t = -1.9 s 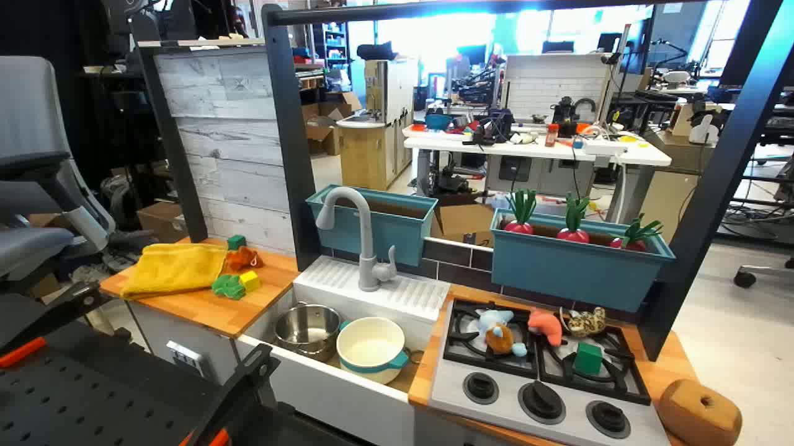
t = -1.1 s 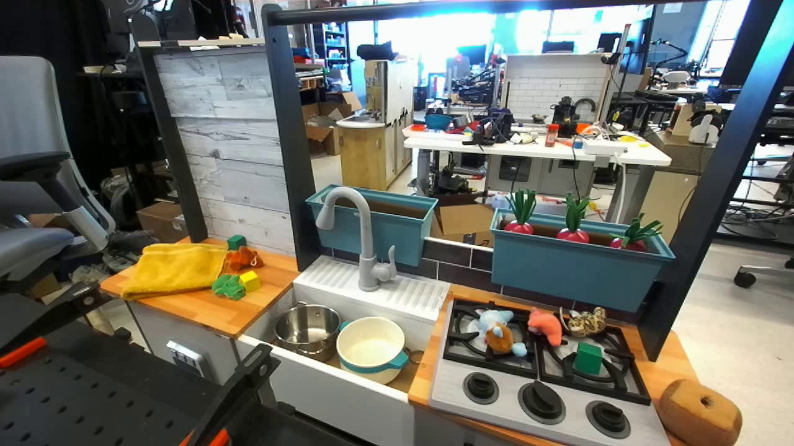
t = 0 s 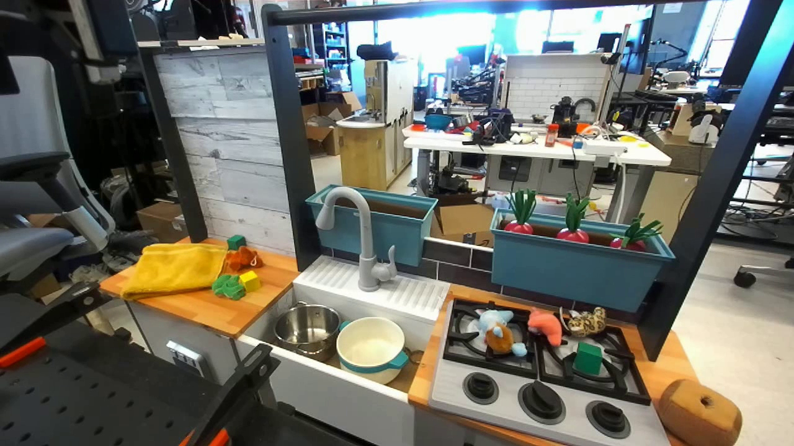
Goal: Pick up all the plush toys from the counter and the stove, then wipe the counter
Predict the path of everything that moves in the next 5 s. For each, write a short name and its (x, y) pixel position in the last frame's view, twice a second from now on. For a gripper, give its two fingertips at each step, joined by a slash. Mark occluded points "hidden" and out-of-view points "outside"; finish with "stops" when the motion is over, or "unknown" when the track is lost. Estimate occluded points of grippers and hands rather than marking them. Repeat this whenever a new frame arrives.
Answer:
yellow cube: (249, 281) (249, 281) (249, 281) (249, 281) (249, 281) (249, 281) (249, 281) (263, 269) (280, 263) (291, 289) (300, 314)
gripper: (100, 114)/(5, 94) (180, 131)/(112, 113) (241, 181)/(202, 166) (242, 189)/(206, 173) (254, 235)/(227, 216) (254, 280)/(227, 264) (263, 286)/(246, 276) (268, 277)/(260, 271) (295, 267)/(288, 260) (321, 290)/(314, 284) (310, 310)/(300, 300)

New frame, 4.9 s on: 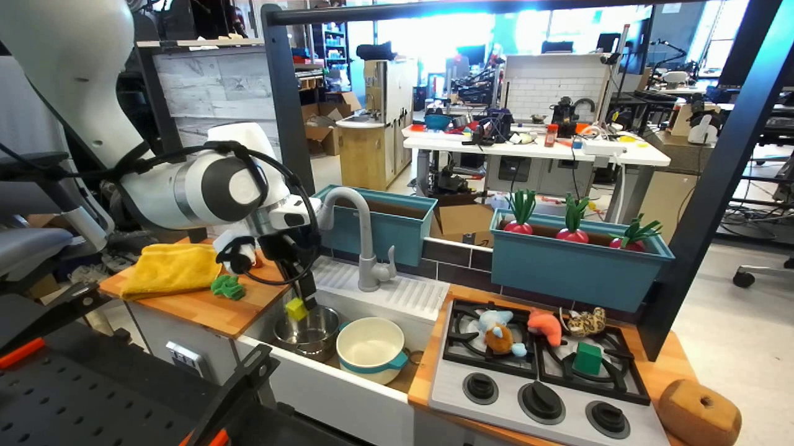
yellow cube: (296, 310) (311, 324) (324, 337) stops
green plush toy: (228, 286) (228, 286) (228, 286) (228, 286) (249, 288) (275, 289) (300, 291) (302, 311) (299, 334) stops
gripper: (312, 307)/(305, 300) (285, 293)/(269, 277) (215, 273)/(200, 254) (236, 287)/(218, 267) (240, 295)/(230, 284) (247, 290)/(245, 288) (314, 300)/(312, 297) (303, 280)/(293, 265) (256, 252)/(239, 232) (251, 260)/(233, 241) (250, 267)/(242, 258)

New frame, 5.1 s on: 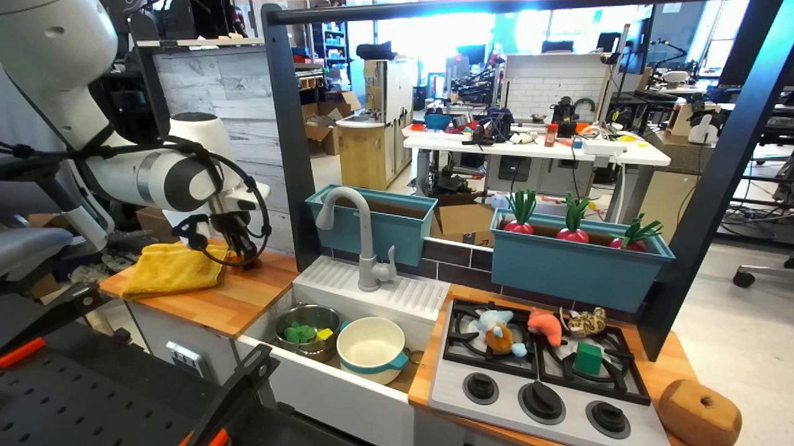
orange plush toy: (242, 259) (281, 278) (290, 285) (311, 323) stops
gripper: (250, 269)/(244, 262) (286, 283)/(283, 280) (297, 287)/(290, 279) (270, 263)/(255, 248) (246, 242)/(226, 226) (247, 242)/(218, 232) (246, 237)/(217, 228) (250, 241)/(225, 227) (249, 245)/(228, 231) (245, 246)/(228, 235) (249, 249)/(242, 244)

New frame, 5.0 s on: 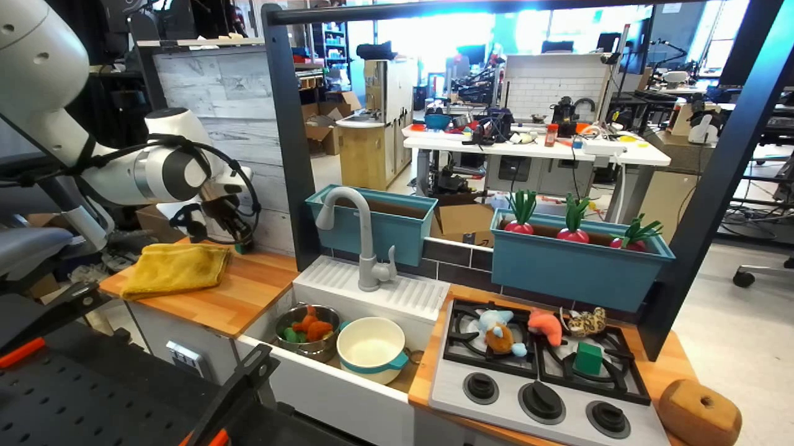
dark green cube: (243, 245) (255, 250) (297, 262) (347, 276) (357, 307) (357, 343) (357, 351) stops
gripper: (249, 249)/(242, 244) (254, 255)/(249, 248) (322, 274)/(317, 267) (365, 277)/(358, 270) (369, 309)/(362, 303) (380, 297)/(365, 285) (361, 239)/(329, 230) (327, 177)/(287, 168) (384, 210)/(341, 206) (497, 260)/(448, 257) (493, 257)/(445, 254)

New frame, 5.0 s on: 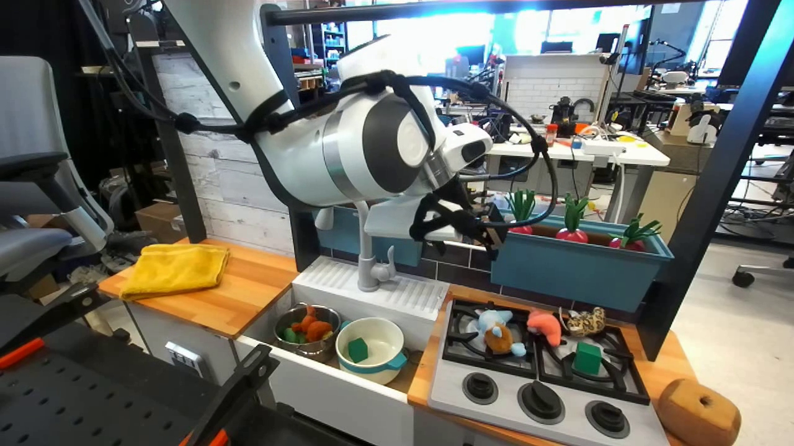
blue and brown plush toy: (498, 333) (498, 334) (499, 338) (452, 331) (406, 323) (368, 330) (366, 342) stops
pink plush toy: (545, 326) (545, 326) (545, 326) (545, 326) (545, 326) (545, 326) (545, 326) (545, 326) (542, 326) (538, 322) (511, 300)
gripper: (493, 257)/(445, 254) (501, 318)/(453, 308) (506, 334)/(485, 329) (501, 335)/(499, 334) (414, 295)/(412, 295) (383, 301)/(374, 298) (454, 288)/(417, 276) (606, 316)/(542, 292) (570, 343)/(528, 313) (555, 332)/(534, 317) (519, 313)/(510, 308)

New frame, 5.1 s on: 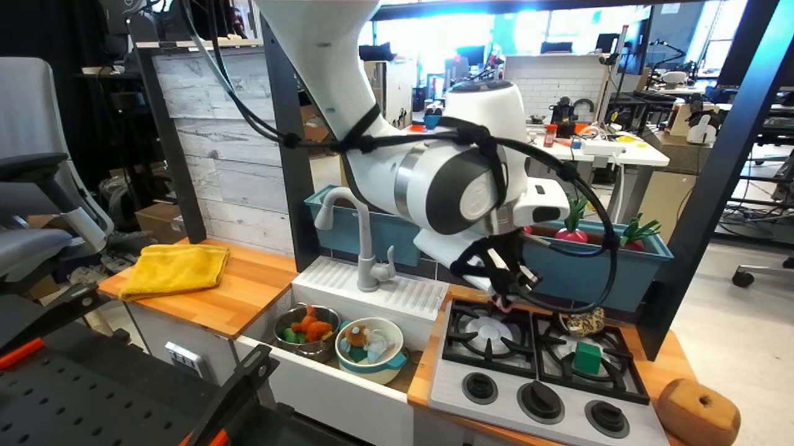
pink plush toy: (505, 295) (406, 302) (369, 320) (384, 345) stops
spotted leopard plush toy: (584, 322) (584, 322) (584, 322) (584, 322) (584, 322) (584, 322) (584, 322) (584, 322) (583, 323) (581, 324) (539, 296)
gripper: (509, 307)/(501, 302) (408, 307)/(400, 302) (377, 317)/(357, 308) (459, 298)/(407, 283) (596, 296)/(527, 276) (587, 292)/(530, 273) (577, 305)/(522, 285) (607, 320)/(553, 294) (605, 330)/(564, 308) (591, 335)/(579, 328) (567, 301)/(559, 297)

